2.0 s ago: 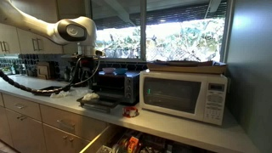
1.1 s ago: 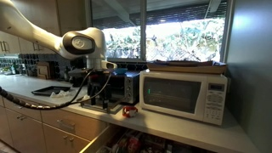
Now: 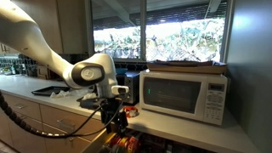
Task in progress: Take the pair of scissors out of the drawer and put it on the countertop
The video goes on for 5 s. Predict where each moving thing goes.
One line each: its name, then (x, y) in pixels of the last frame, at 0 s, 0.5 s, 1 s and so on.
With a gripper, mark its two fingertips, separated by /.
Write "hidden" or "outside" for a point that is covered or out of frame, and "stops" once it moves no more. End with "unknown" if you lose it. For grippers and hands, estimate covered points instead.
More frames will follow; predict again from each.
gripper: (123, 137)/(110, 133) outside (148, 151)/(133, 150) outside outside outside outside outside outside outside outside

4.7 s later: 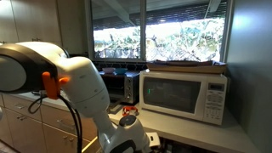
red-handled scissors: hidden hidden hidden hidden hidden hidden hidden hidden (133, 128) (143, 113) (151, 114)
gripper: outside outside outside outside outside outside outside outside (126, 141)/(122, 135) (136, 120)/(132, 115) (140, 123)/(138, 118)

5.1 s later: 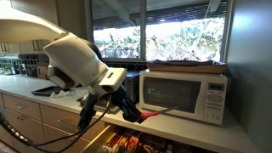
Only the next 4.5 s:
red-handled scissors: (152, 114) (156, 113) (159, 112) (162, 112) (163, 113) (166, 118) (167, 119) (167, 121) (168, 123) (168, 125)
gripper: (142, 122)/(139, 117) (150, 117)/(149, 112) (151, 119)/(151, 113) (152, 115)/(153, 110) (150, 115)/(152, 110) (154, 120)/(156, 115) (157, 120)/(158, 116) (159, 125)/(160, 120) (154, 115)/(156, 105) (138, 107)/(138, 98)

